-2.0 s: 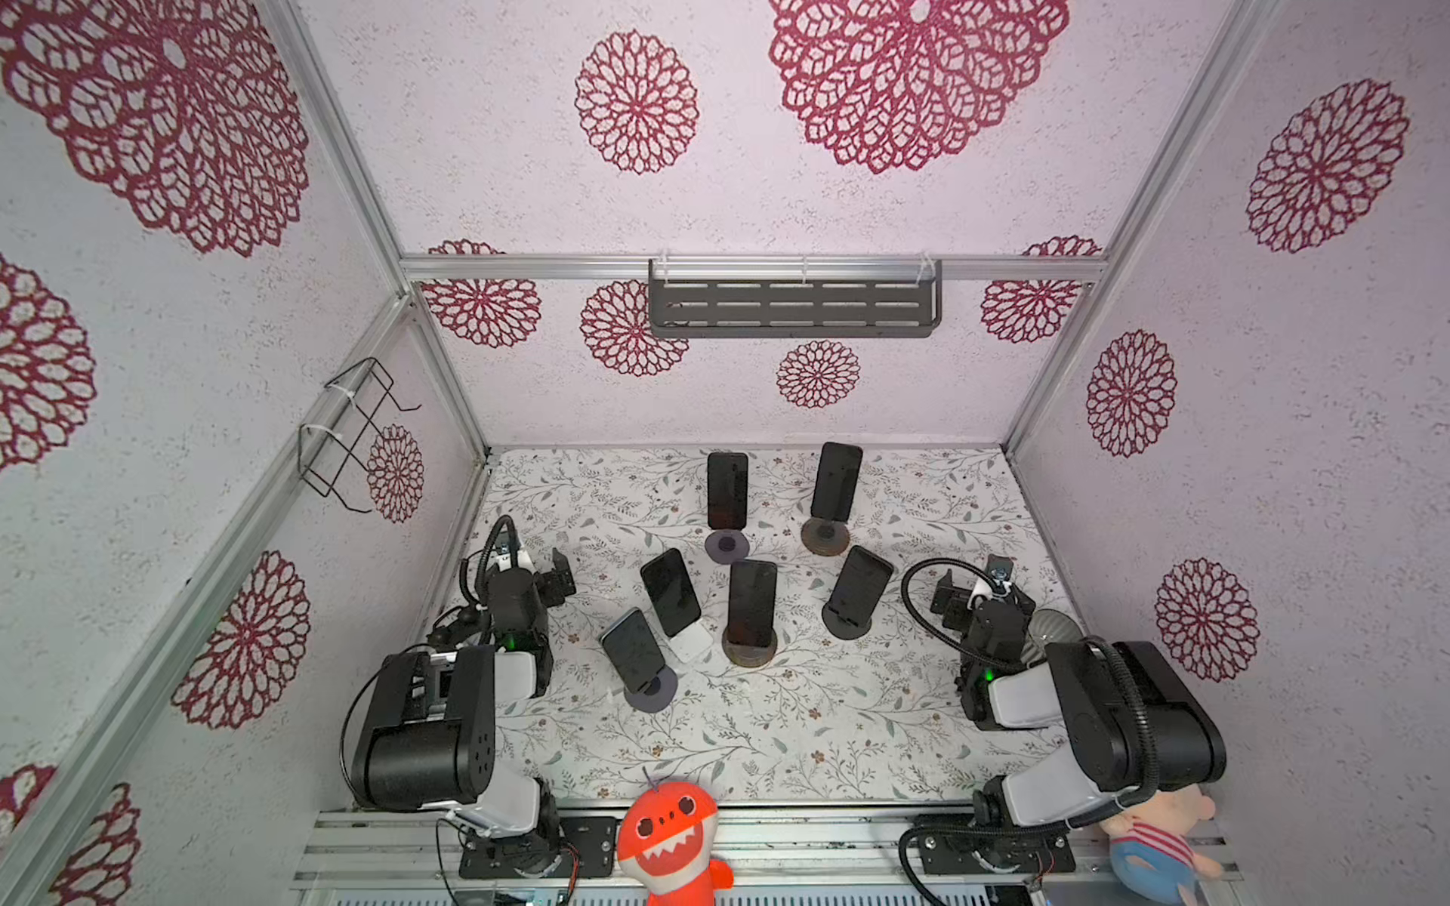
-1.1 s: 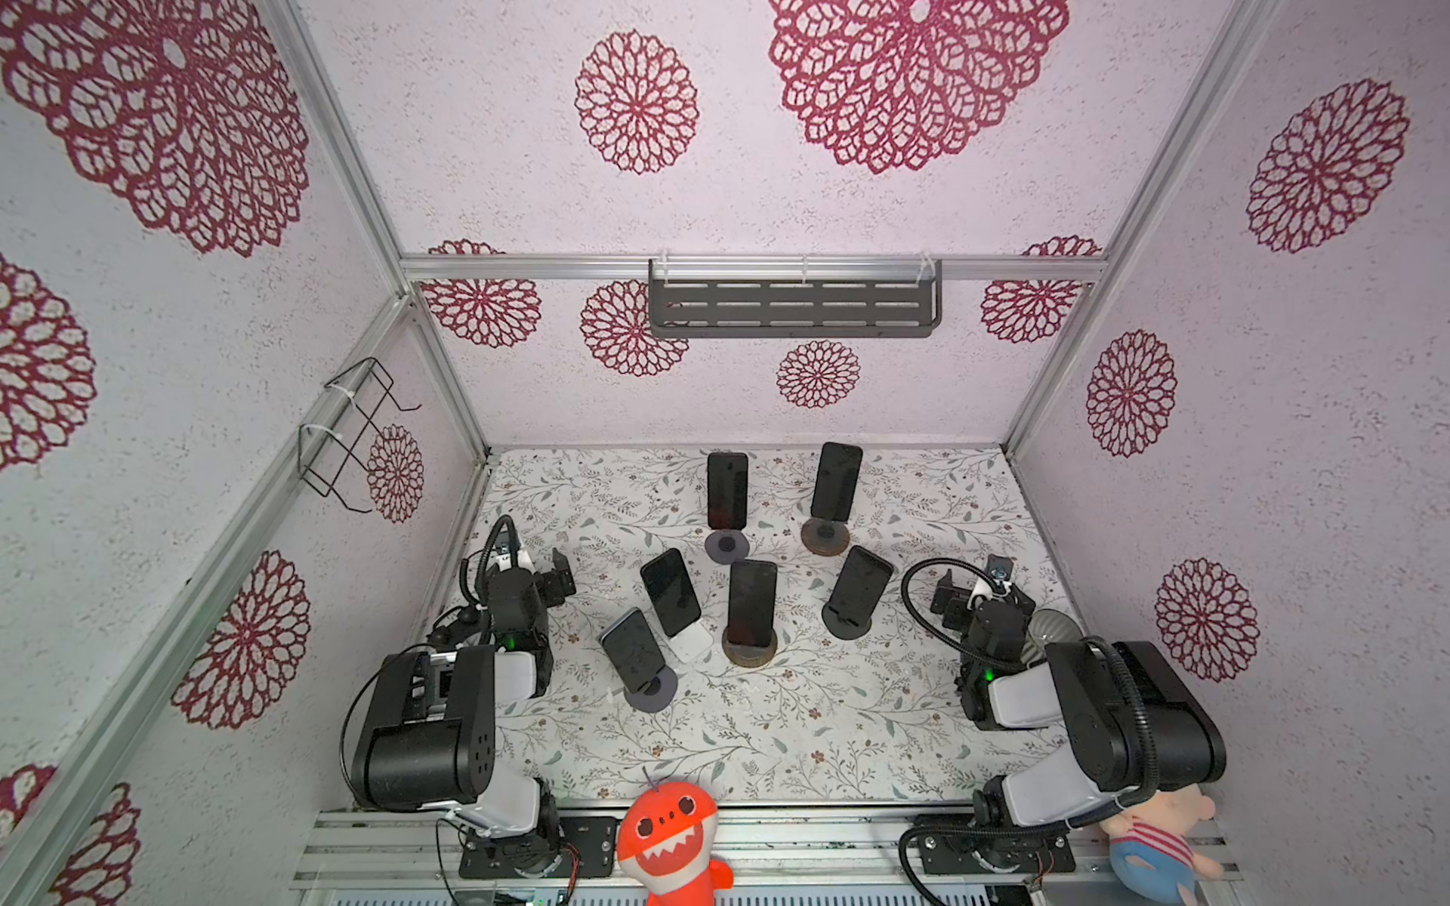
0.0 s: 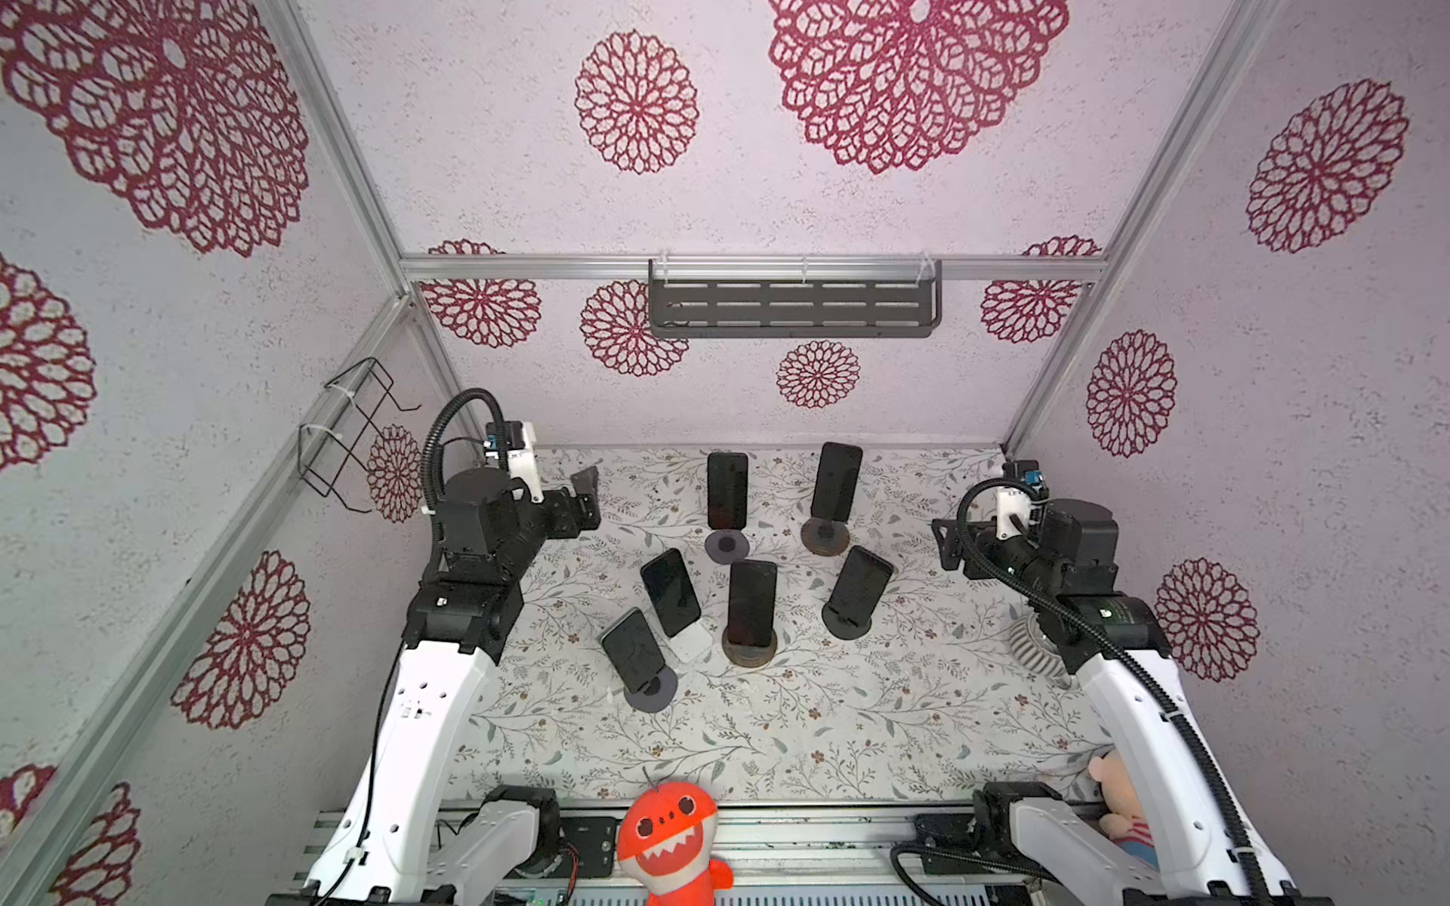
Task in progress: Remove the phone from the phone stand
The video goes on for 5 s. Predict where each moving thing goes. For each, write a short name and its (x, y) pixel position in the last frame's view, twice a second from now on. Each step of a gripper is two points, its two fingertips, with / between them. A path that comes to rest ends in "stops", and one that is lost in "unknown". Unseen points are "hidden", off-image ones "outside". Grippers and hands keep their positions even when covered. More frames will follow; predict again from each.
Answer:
black phone: (859, 584) (859, 584) (859, 584) (859, 584) (859, 583) (859, 580) (861, 559) (836, 542) (813, 543) stops
robot's left gripper: (529, 475)/(593, 471) (644, 513)/(687, 530) (664, 524)/(705, 540) (661, 523)/(707, 540) (655, 518)/(703, 534) (647, 518)/(697, 529) (671, 505)/(721, 528) (756, 526)/(797, 573) (784, 522)/(819, 571) (791, 515)/(828, 562) (799, 522)/(826, 557)
robot's right gripper: (935, 524)/(992, 522) (896, 565)/(932, 553) (886, 565)/(911, 553) (871, 567)/(892, 557) (871, 569)/(883, 564) (875, 566)/(881, 564) (881, 545)/(886, 542) (863, 523)/(868, 522) (837, 520)/(842, 519) stops

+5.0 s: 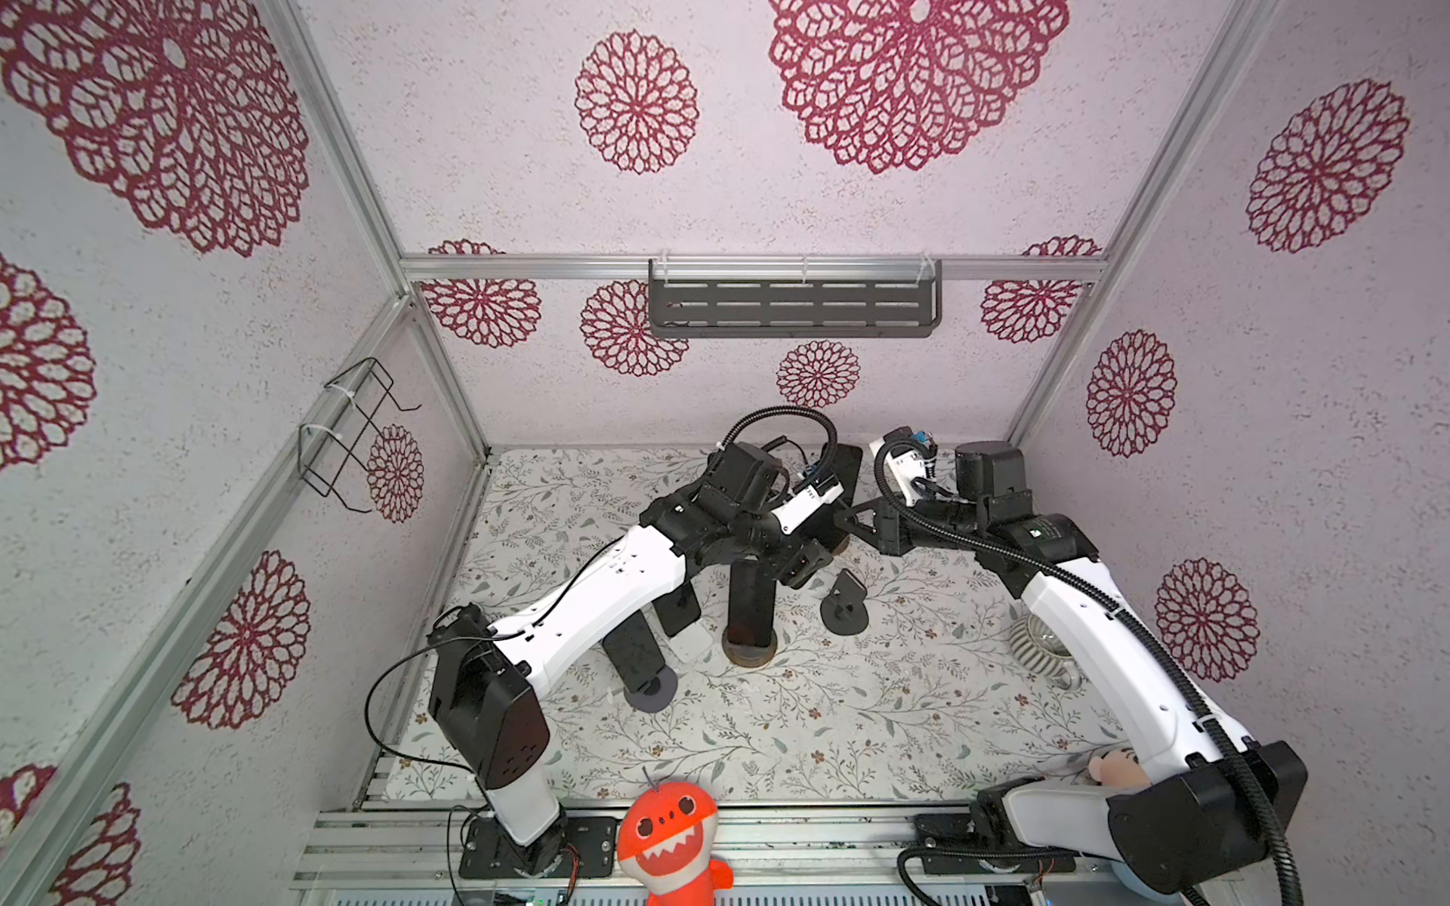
black phone: (813, 546) (811, 537) (775, 496) (754, 488) (791, 544) stops
dark grey phone stand: (845, 605) (845, 605) (845, 605) (845, 605) (845, 605) (845, 605) (845, 605) (846, 604) (856, 595) (927, 544) (943, 514)
robot's left gripper: (799, 522)/(826, 557) (792, 520)/(822, 551) (773, 497)/(806, 521) (651, 434)/(676, 435) (616, 482)/(647, 478) (645, 480)/(681, 488) (649, 507)/(688, 517) (643, 518)/(682, 530) stops
robot's right gripper: (835, 519)/(839, 517) (830, 520)/(848, 512) (864, 515)/(892, 510) (876, 536)/(904, 534) (890, 549)/(920, 549) (859, 547)/(883, 548) (811, 528)/(836, 529) (837, 563)/(865, 559) (853, 582)/(855, 581) (942, 524)/(944, 524) (952, 489)/(954, 489)

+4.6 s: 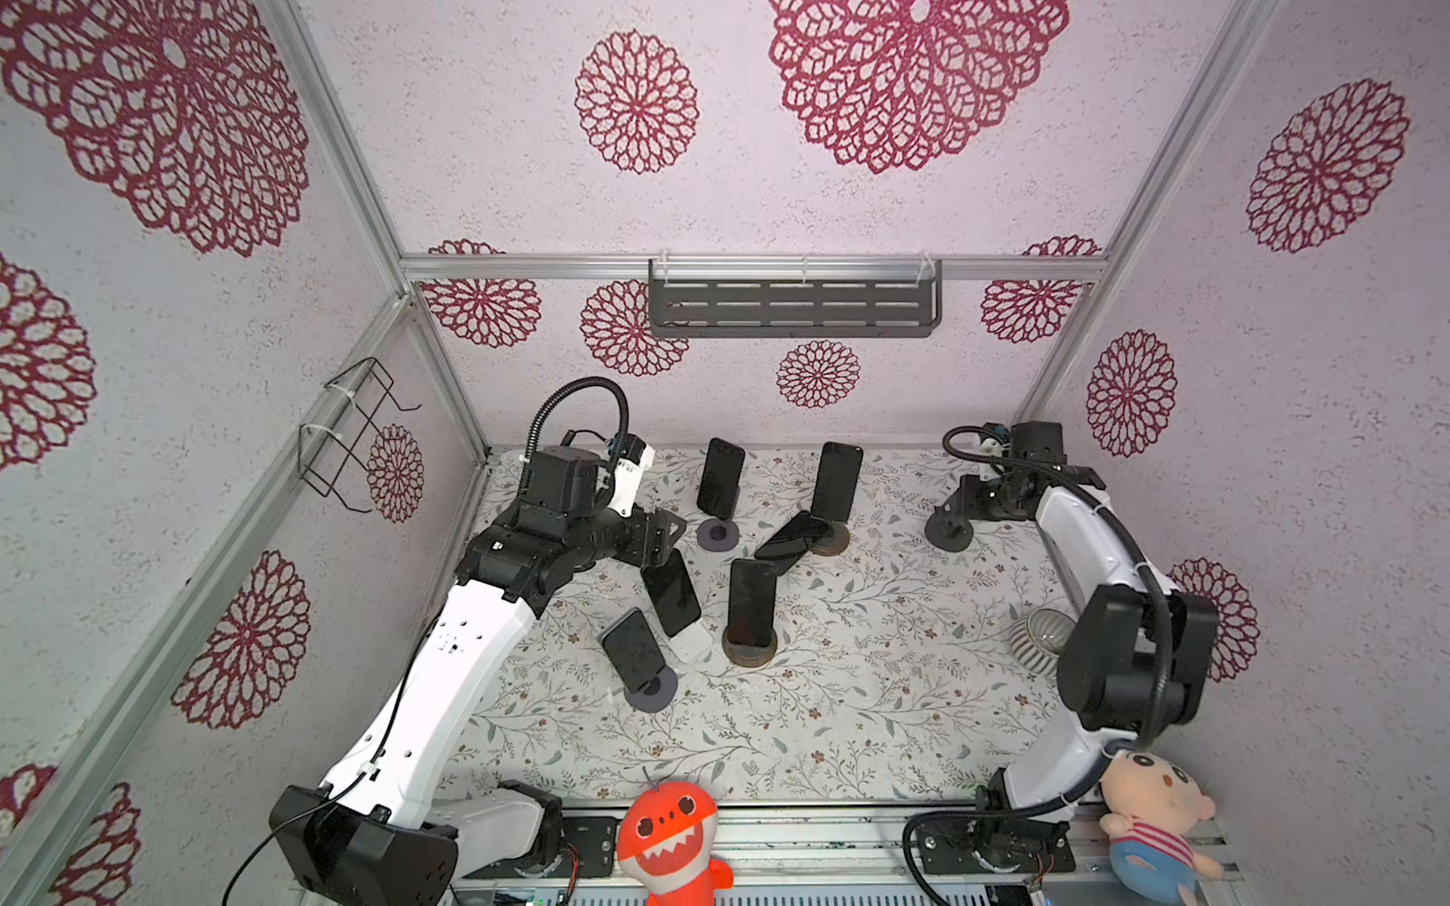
black phone: (791, 544) (791, 544) (791, 544) (791, 544) (791, 544) (791, 544) (791, 544) (791, 544) (793, 550) (805, 563) (826, 572)
robot's right gripper: (959, 502)/(961, 502) (952, 487)/(954, 487) (953, 489)/(985, 493) (929, 501)/(960, 506) (817, 552)/(838, 558) (779, 518)/(789, 520) (776, 504)/(781, 505) (777, 505)/(783, 506) (778, 516)/(783, 517) (786, 548)/(791, 548) (799, 583)/(835, 583)

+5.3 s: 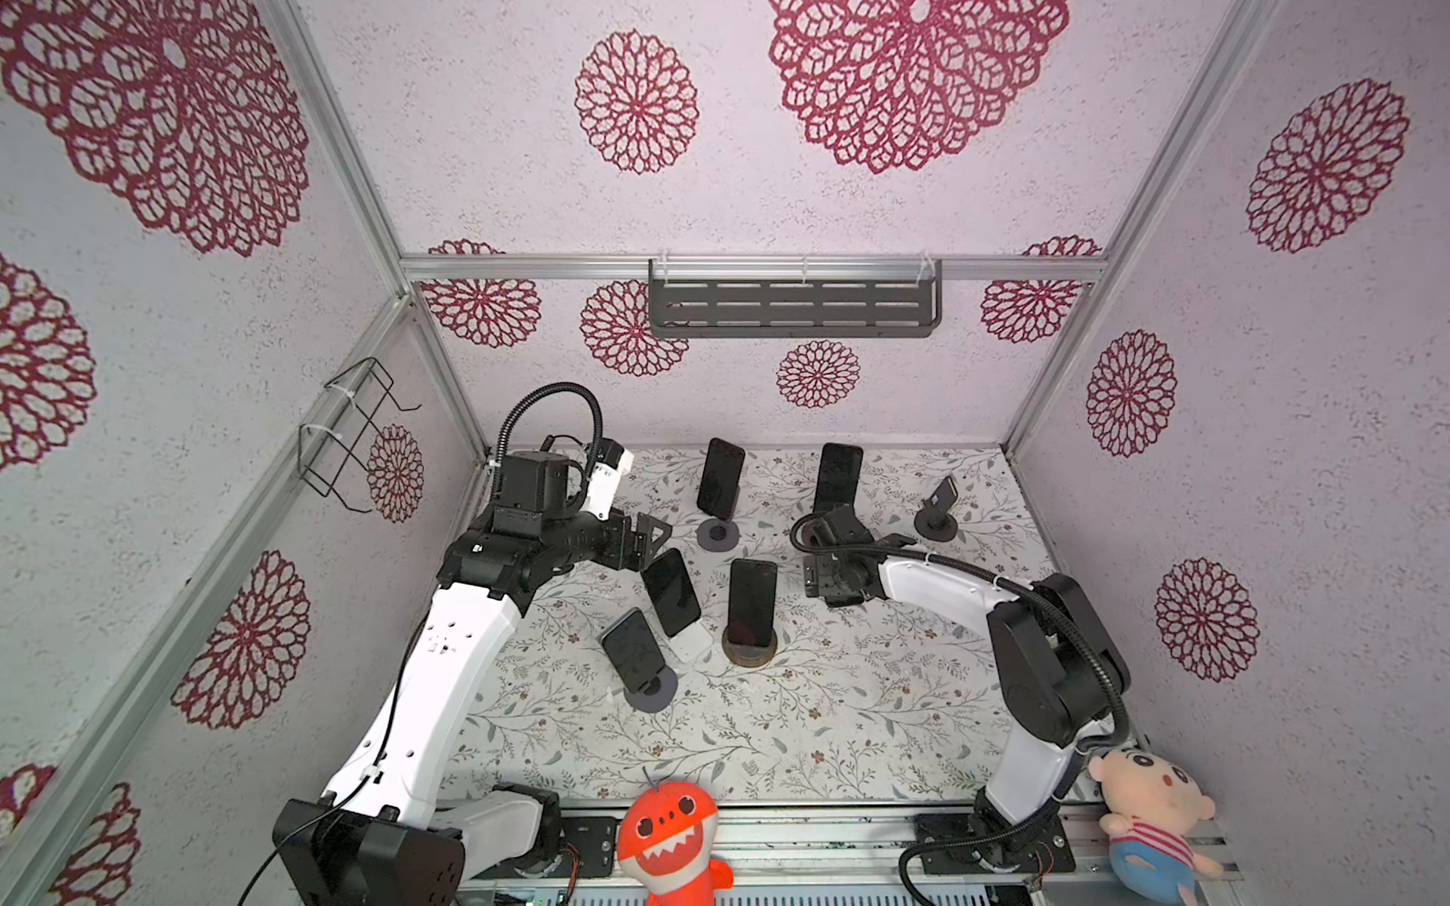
black phone: (841, 573) (838, 571) (846, 583) (844, 611) (817, 632) stops
robot's left gripper: (624, 517)/(669, 531) (620, 515)/(666, 529) (618, 517)/(664, 530) (620, 517)/(665, 530) (619, 517)/(665, 529) (618, 516)/(664, 528) (633, 519)/(679, 533) (699, 527)/(732, 551) (729, 544)/(753, 564) (735, 549)/(756, 566) (739, 559)/(753, 571)
robot's right gripper: (817, 577)/(870, 575) (814, 575)/(862, 568) (818, 578)/(856, 573) (822, 612)/(864, 609) (795, 637)/(836, 635) (789, 639)/(839, 638) (810, 608)/(864, 606) (837, 604)/(880, 593) (836, 614)/(873, 599) (848, 610)/(885, 597) (853, 608)/(890, 597)

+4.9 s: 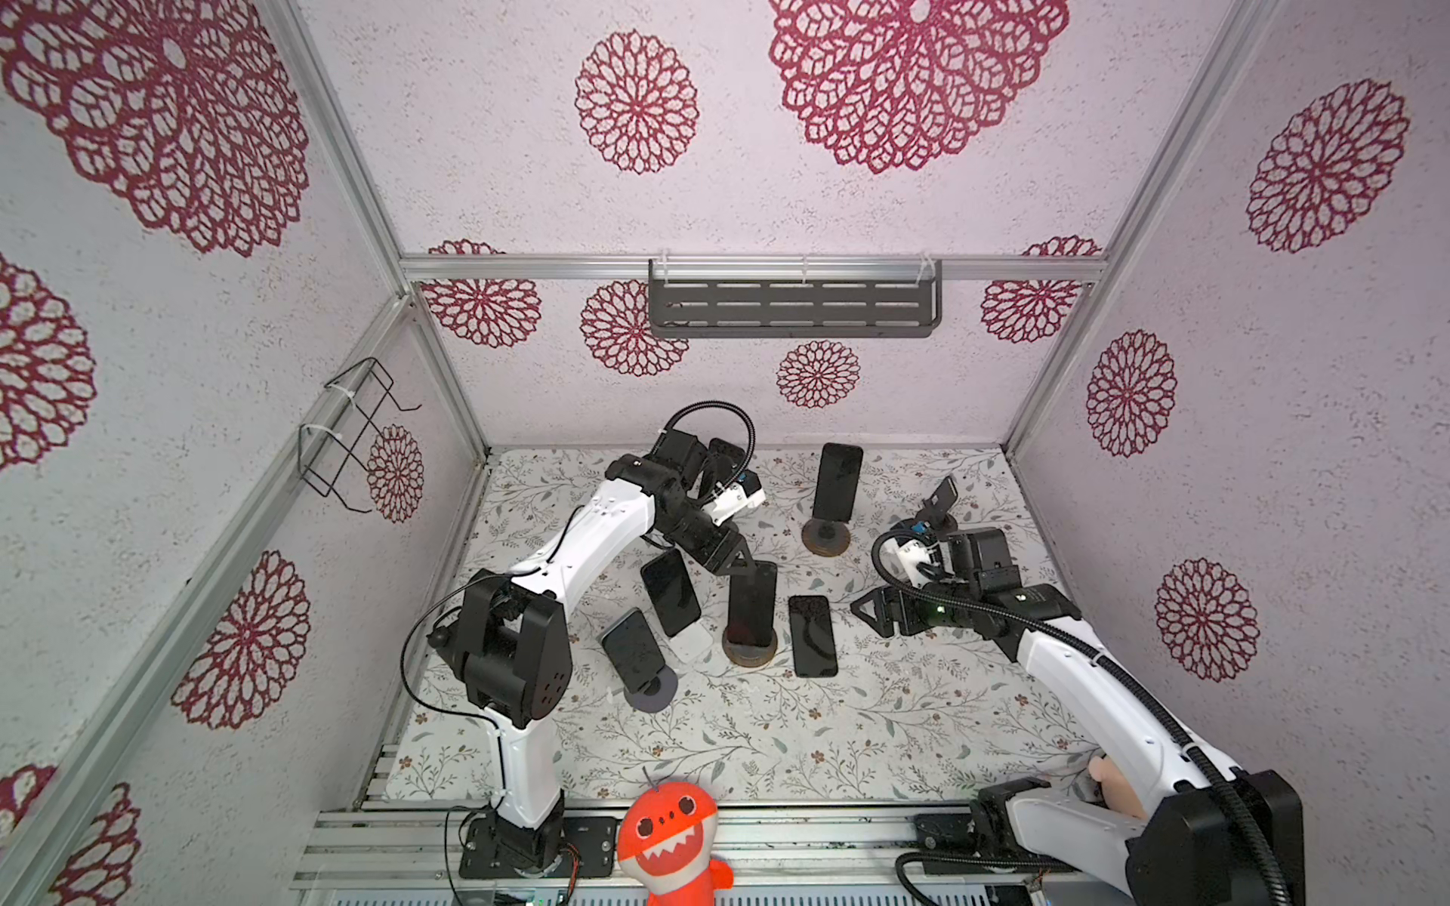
black phone: (750, 602) (764, 600) (769, 592) (775, 576) (782, 559) (780, 558) (778, 556) (795, 555) (857, 564) (907, 578) (914, 583)
robot's left gripper: (738, 558)/(753, 571) (747, 567)/(752, 571) (752, 566)/(756, 568) (759, 530)/(763, 532) (761, 527)/(765, 528) (755, 521)/(759, 522) (757, 519)/(761, 520) (758, 518)/(765, 519) (741, 516)/(763, 522) (758, 567)/(785, 582) (761, 592)/(776, 599)
robot's right gripper: (853, 608)/(889, 597) (856, 606)/(892, 597) (859, 600)/(895, 590) (818, 581)/(858, 557) (769, 569)/(814, 541) (752, 567)/(796, 540) (754, 563)/(791, 541) (759, 563)/(795, 544) (847, 564)/(887, 558) (884, 581)/(926, 581) (890, 583)/(932, 584)

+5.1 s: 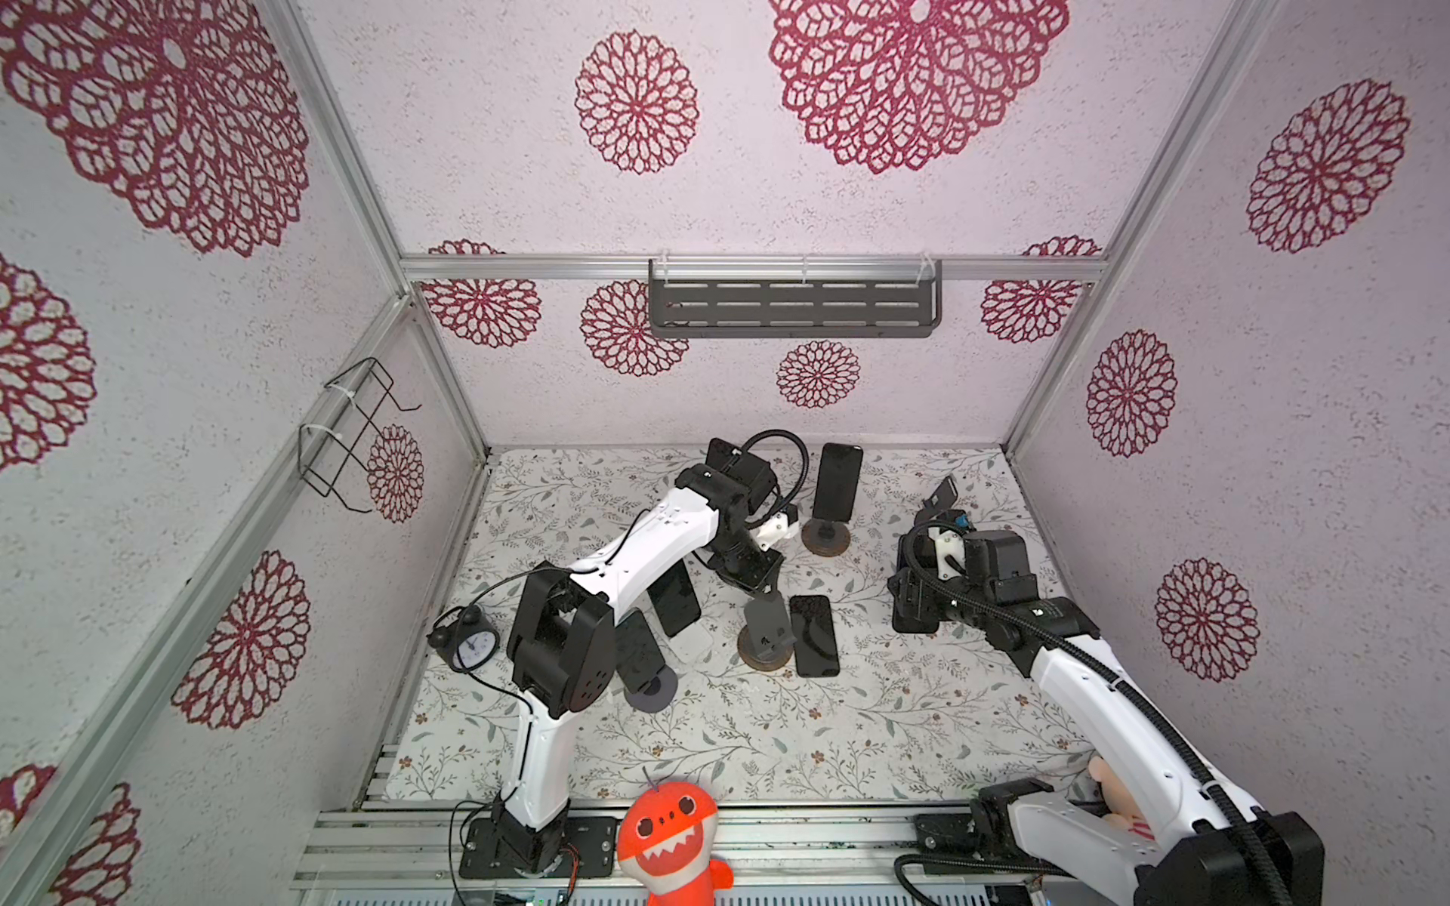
black phone: (915, 584) (915, 584) (915, 586) (912, 590) (895, 605) (879, 621) (869, 621) (858, 621) stops
grey phone stand with wooden-rimmed base: (766, 632) (767, 635) (781, 608) (752, 527) (680, 514) (609, 501) stops
robot's left gripper: (763, 594)/(775, 599) (770, 598)/(774, 600) (783, 578)/(784, 579) (720, 472)/(721, 472) (579, 437)/(581, 437) (590, 470)/(591, 469) (594, 482)/(595, 482) (589, 482)/(603, 475) (584, 486)/(608, 471) (565, 477)/(598, 464) (571, 492)/(603, 480)
robot's right gripper: (891, 583)/(933, 584) (893, 583)/(935, 584) (892, 584)/(935, 585) (891, 588)/(933, 589) (882, 595)/(922, 599) (856, 622)/(896, 622) (845, 628)/(884, 626) (837, 623)/(876, 620) (833, 625)/(875, 622) (849, 661)/(888, 655) (830, 697)/(853, 695)

